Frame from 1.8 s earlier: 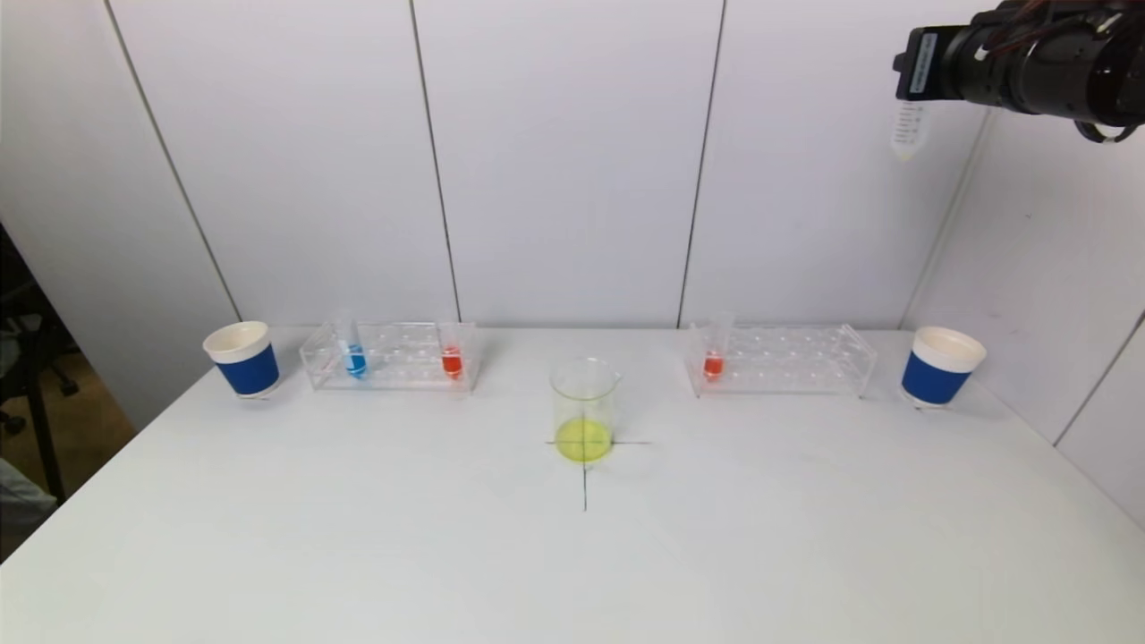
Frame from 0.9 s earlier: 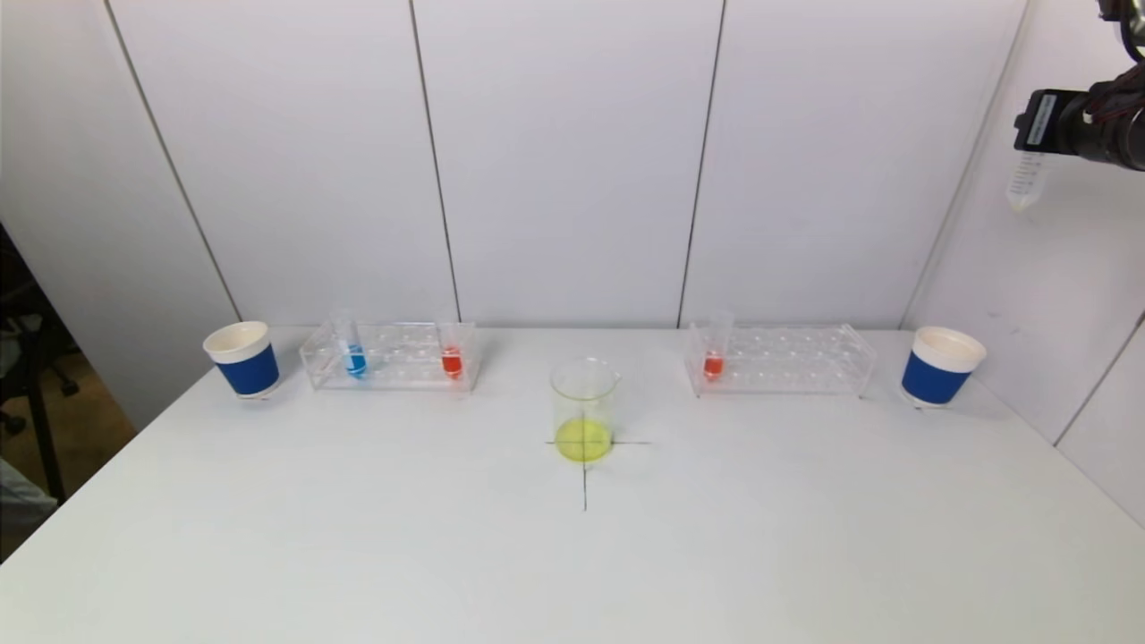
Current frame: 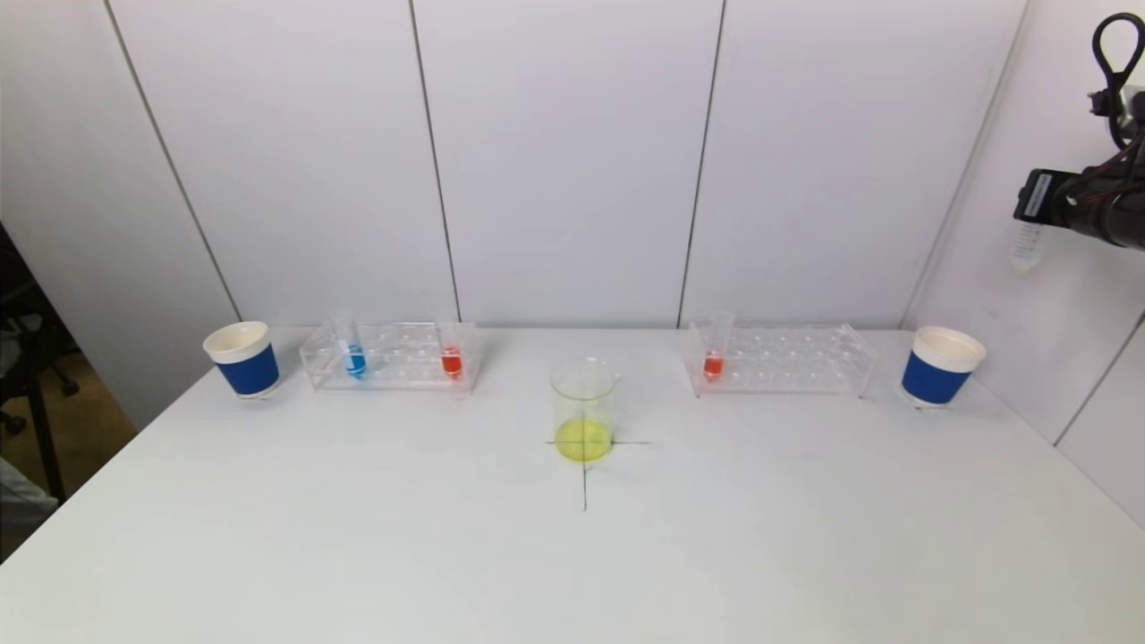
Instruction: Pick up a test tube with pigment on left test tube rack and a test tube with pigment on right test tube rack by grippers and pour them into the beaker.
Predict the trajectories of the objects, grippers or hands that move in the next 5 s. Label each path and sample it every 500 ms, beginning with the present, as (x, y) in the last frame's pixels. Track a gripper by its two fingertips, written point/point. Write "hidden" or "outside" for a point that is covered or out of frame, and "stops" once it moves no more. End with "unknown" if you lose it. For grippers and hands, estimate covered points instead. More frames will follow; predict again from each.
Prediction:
empty clear test tube: (1036, 225) (1005, 263) (982, 288) (967, 301) (955, 311) (952, 325) (952, 332) (950, 339) (950, 341) (950, 342) (943, 354)
robot's right gripper: (1034, 187)/(1058, 191) (1004, 230)/(1027, 234) (981, 256)/(1003, 260) (969, 265)/(990, 269) (958, 276)/(978, 281) (954, 290)/(974, 295) (955, 296)/(975, 301) (955, 304)/(975, 309) (955, 306)/(975, 311) (953, 306)/(976, 312) (931, 300)/(1000, 318)

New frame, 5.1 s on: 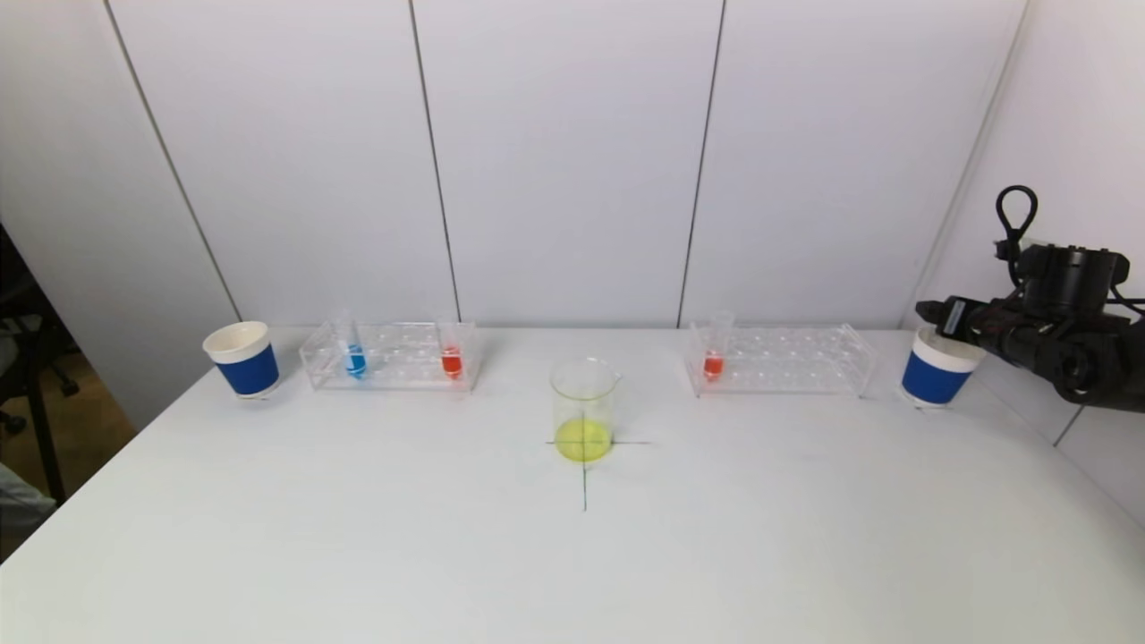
robot's right gripper: (927, 300)/(1004, 319) (929, 289)/(1010, 309) (907, 258)/(993, 275) (931, 278)/(1032, 294) (1062, 325)/outside outside outside outside outside stops

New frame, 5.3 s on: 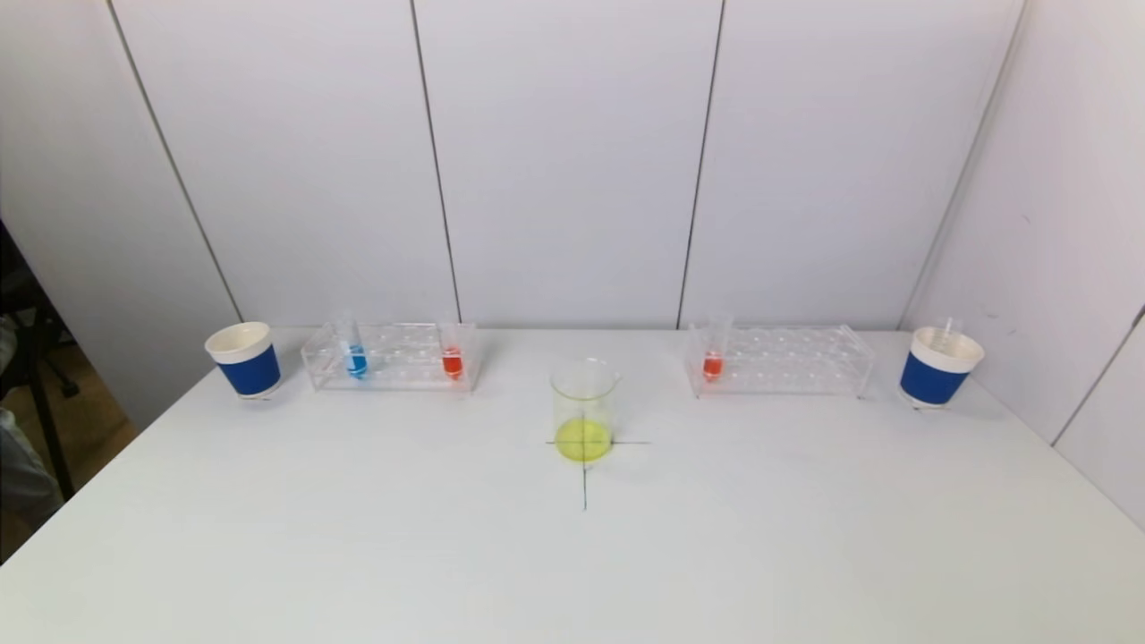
robot's left gripper: outside outside outside outside outside outside outside outside/(18, 360) (91, 252)/(208, 267) (183, 273)/(270, 282) (228, 298)/(303, 305)

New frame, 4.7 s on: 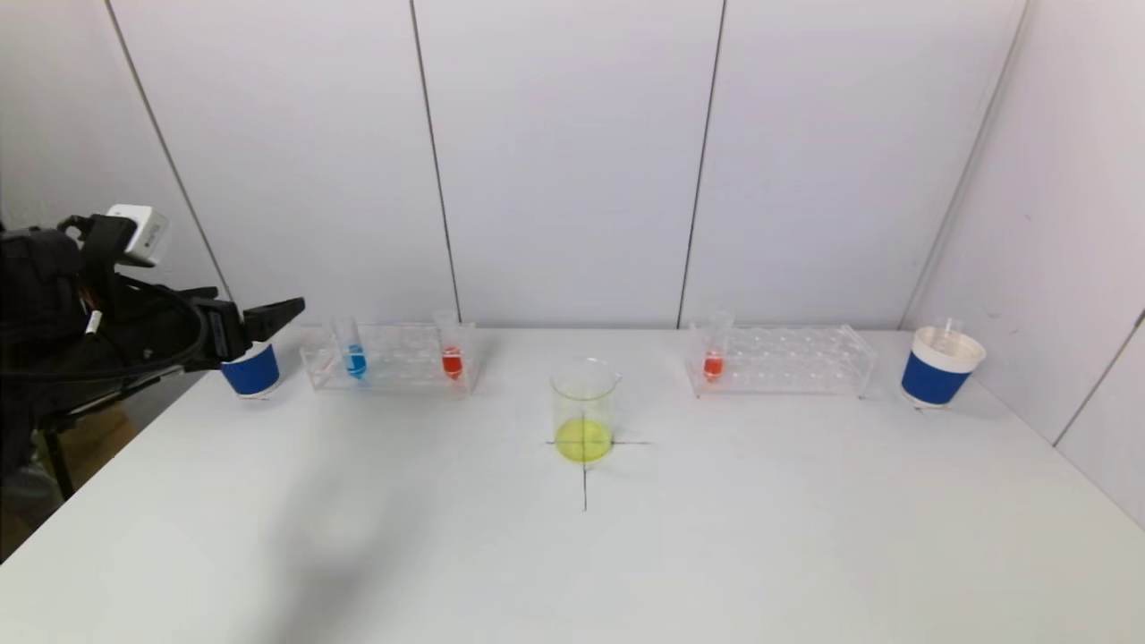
robot's left gripper: (208, 285)/(288, 292) (243, 307)/(313, 314) (262, 320)/(327, 326) (268, 317)/(332, 323) (271, 310)/(335, 317) (288, 312)/(350, 322) (300, 316)/(360, 326) (300, 315)/(360, 324) (300, 315)/(360, 324) (302, 313)/(362, 323) (313, 311)/(372, 322)

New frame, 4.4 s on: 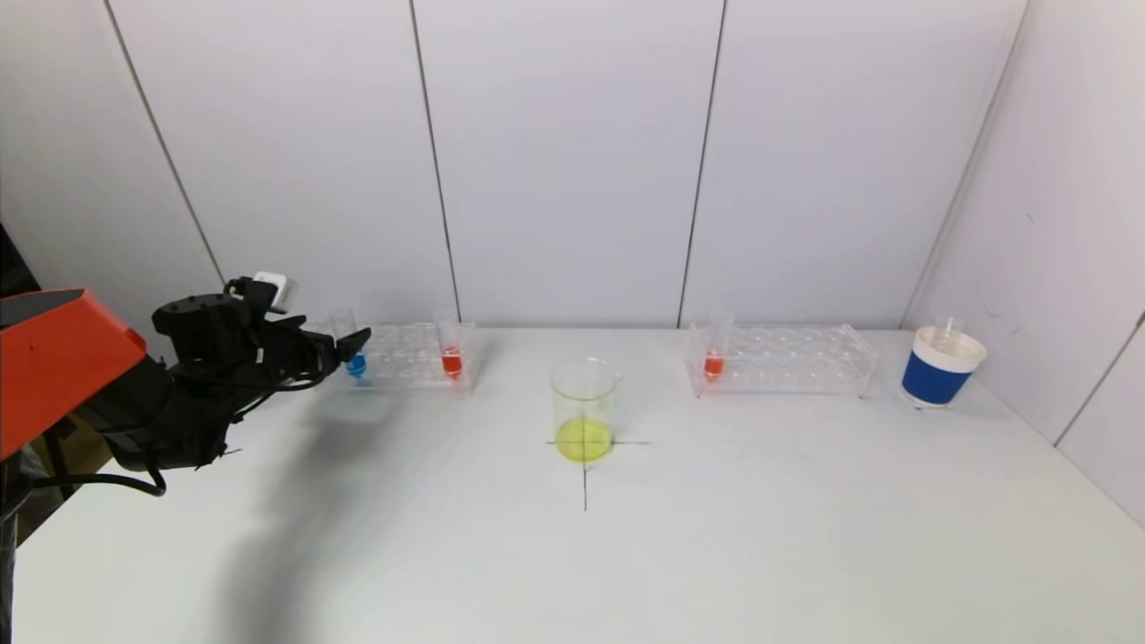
test tube with blue pigment: (351, 345) (351, 345) (351, 345) (351, 345) (351, 345) (351, 345) (351, 345) (350, 342) (346, 331) (341, 310) (341, 287)
robot's left gripper: (301, 314)/(361, 323) (311, 312)/(370, 322) (313, 308)/(372, 319) (314, 309)/(373, 319) (320, 312)/(367, 320) (337, 315)/(350, 317) (337, 315)/(350, 317) (337, 315)/(350, 317) (334, 302)/(348, 304) (329, 278)/(343, 281) (328, 254)/(343, 257)

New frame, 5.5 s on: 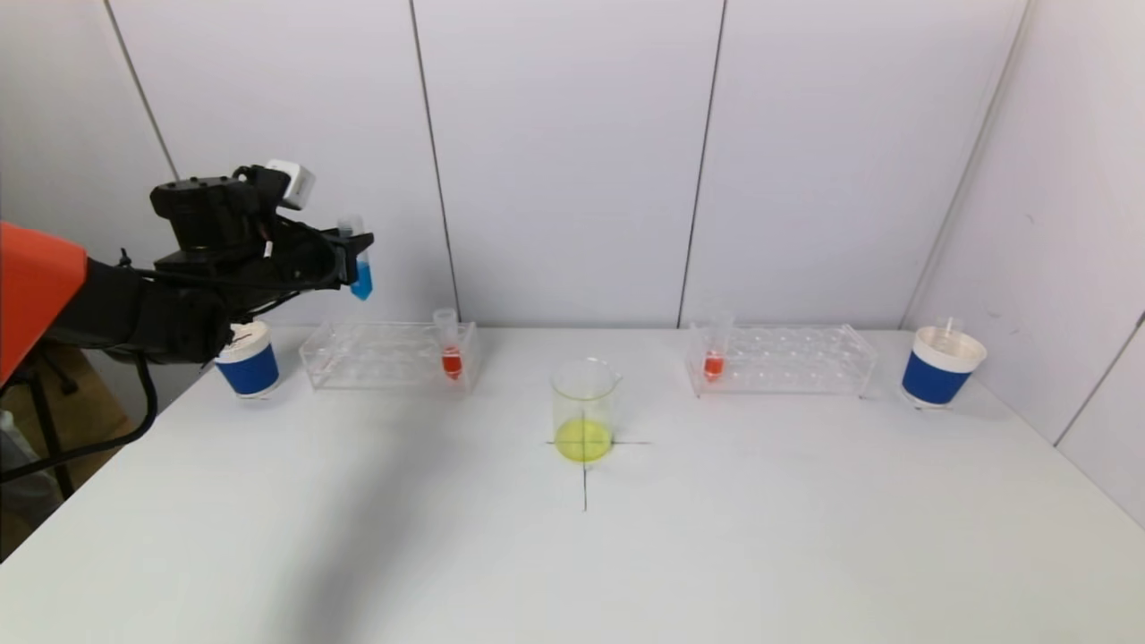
test tube with blue pigment: (356, 259) (396, 232) (453, 216) (505, 228) (524, 235) (538, 254) (545, 269) (555, 279) (563, 285) (569, 298) (572, 310)
robot's left gripper: (344, 225)/(359, 228) (384, 192)/(398, 196) (446, 172)/(461, 178) (503, 184)/(518, 194) (529, 192)/(541, 205) (550, 219)/(560, 235) (561, 243)/(568, 260) (570, 253)/(577, 271) (578, 258)/(584, 277) (581, 270)/(585, 290) (581, 286)/(584, 305)

